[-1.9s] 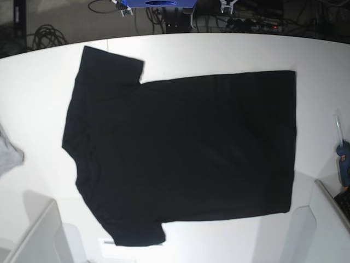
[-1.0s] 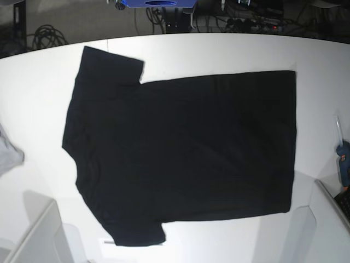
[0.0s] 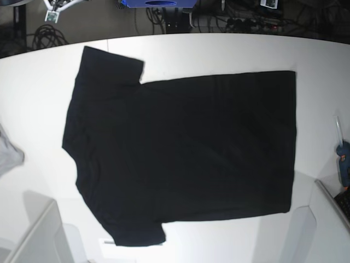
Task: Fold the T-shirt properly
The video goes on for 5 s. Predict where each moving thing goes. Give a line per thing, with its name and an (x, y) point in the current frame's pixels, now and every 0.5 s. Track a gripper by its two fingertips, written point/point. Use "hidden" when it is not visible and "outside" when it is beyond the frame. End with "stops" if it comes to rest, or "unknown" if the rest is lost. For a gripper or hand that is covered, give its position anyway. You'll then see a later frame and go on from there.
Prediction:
robot's left gripper: (256, 7)/(256, 7) (294, 35)/(293, 35) (321, 53)/(321, 53) (329, 64)/(312, 66) (310, 73)/(293, 75) (308, 73)/(294, 77) (306, 70)/(293, 74) (301, 76)/(290, 83) (295, 83)/(284, 89) (289, 86)/(288, 86) (281, 86)/(281, 87)
robot's right gripper: (57, 13)/(57, 13) (46, 50)/(46, 50) (79, 77)/(79, 77) (76, 93)/(65, 86) (78, 87)/(69, 79) (90, 85)/(80, 79) (85, 80)/(85, 80) (86, 79)/(86, 79) (86, 79)/(86, 79) (86, 80)/(86, 80) (82, 76)/(82, 76)

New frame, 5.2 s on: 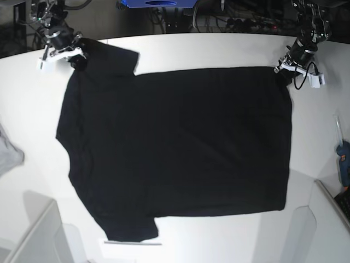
black T-shirt: (172, 143) (171, 136) (171, 133) (172, 127) (172, 119) (171, 118) (171, 125) (174, 135) (175, 142) (176, 144) (178, 145)
robot's left gripper: (282, 83)/(281, 83) (285, 69)/(284, 69) (284, 77)/(283, 77) (287, 56)/(287, 56) (286, 53)/(286, 53) (284, 60)/(283, 60) (294, 78)/(293, 78) (302, 88)/(301, 88) (302, 101)/(302, 101) (304, 107)/(304, 107) (303, 112)/(303, 113)
robot's right gripper: (78, 71)/(78, 71) (78, 70)/(77, 69) (78, 75)/(77, 75) (74, 59)/(74, 59) (78, 41)/(78, 40) (72, 60)/(71, 60) (77, 83)/(77, 83) (71, 106)/(71, 105) (72, 120)/(71, 120) (80, 131)/(80, 131) (88, 138)/(88, 138)

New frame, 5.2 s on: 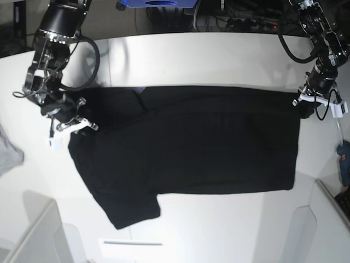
robot's left gripper: (304, 116)/(303, 116) (302, 116)/(302, 117) (305, 118)/(300, 122) (311, 133)/(300, 143) (328, 94)/(318, 102) (320, 75)/(307, 84) (310, 83)/(297, 92) (308, 89)/(298, 99) (301, 95)/(294, 102) (299, 96)/(294, 99) (296, 96)/(295, 97)
robot's right gripper: (90, 137)/(90, 137) (92, 142)/(91, 142) (95, 146)/(87, 140) (84, 146)/(75, 141) (62, 102)/(56, 94) (73, 94)/(68, 84) (72, 105)/(68, 95) (73, 105)/(68, 95) (73, 106)/(68, 95) (73, 107)/(68, 97) (72, 104)/(70, 99)

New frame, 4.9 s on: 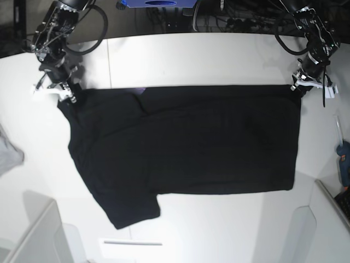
black T-shirt: (179, 145) (179, 145) (180, 146) (183, 153) (182, 161) (184, 145) (184, 137) (183, 129) (183, 113) (183, 102) (183, 100)
robot's left gripper: (296, 96)/(295, 97) (291, 97)/(291, 97) (303, 105)/(303, 105) (312, 120)/(311, 121) (313, 126)/(312, 127) (310, 107)/(309, 108) (311, 85)/(310, 86) (313, 86)/(312, 86) (308, 63)/(307, 64) (311, 55)/(310, 55) (312, 53)/(311, 53)
robot's right gripper: (72, 108)/(68, 98) (72, 102)/(72, 101) (69, 114)/(68, 113) (67, 129)/(67, 129) (66, 135)/(66, 135) (66, 120)/(66, 119) (65, 91)/(65, 91) (61, 92)/(61, 91) (63, 71)/(63, 70) (60, 59)/(60, 58) (61, 59)/(61, 58)

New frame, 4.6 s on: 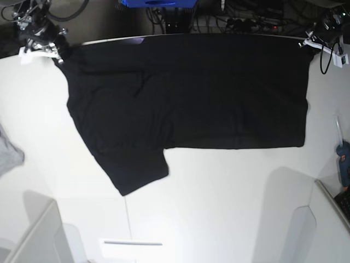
robot's left gripper: (312, 53)/(311, 53) (312, 53)/(311, 53) (340, 48)/(324, 59) (332, 87)/(332, 87) (329, 95)/(329, 95) (335, 97)/(335, 97) (333, 95)/(333, 95) (334, 99)/(334, 99) (336, 101)/(332, 102) (336, 127)/(317, 135) (326, 140)/(306, 146)
robot's right gripper: (61, 59)/(60, 58) (61, 59)/(61, 58) (48, 61)/(45, 51) (48, 102)/(43, 93) (62, 139)/(54, 134) (86, 164)/(75, 158) (101, 172)/(88, 167) (109, 170)/(95, 167) (104, 168)/(102, 168) stops

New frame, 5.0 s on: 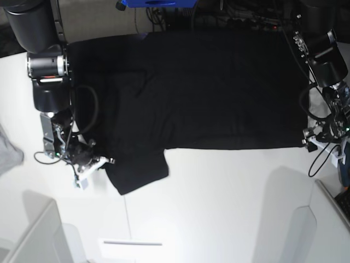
black T-shirt: (183, 100) (183, 100) (183, 100) (183, 100) (183, 99) (183, 96) (184, 94) (183, 89) (182, 84) (181, 78) (180, 72)
robot's left gripper: (326, 140)/(306, 146) (308, 146)/(287, 151) (305, 147)/(289, 151) (295, 150)/(294, 150) (295, 150)/(295, 151) (303, 147)/(303, 148) (304, 140)/(303, 140) (308, 127)/(307, 127) (307, 124)/(306, 124) (313, 117)/(312, 117) (312, 108)/(312, 108)
robot's right gripper: (104, 168)/(104, 168) (104, 168)/(104, 168) (104, 168)/(104, 167) (105, 168)/(104, 168) (101, 170)/(101, 170) (99, 165)/(99, 165) (90, 158)/(90, 158) (75, 149)/(75, 149) (76, 142)/(76, 142) (66, 128)/(66, 128) (64, 107)/(64, 107)

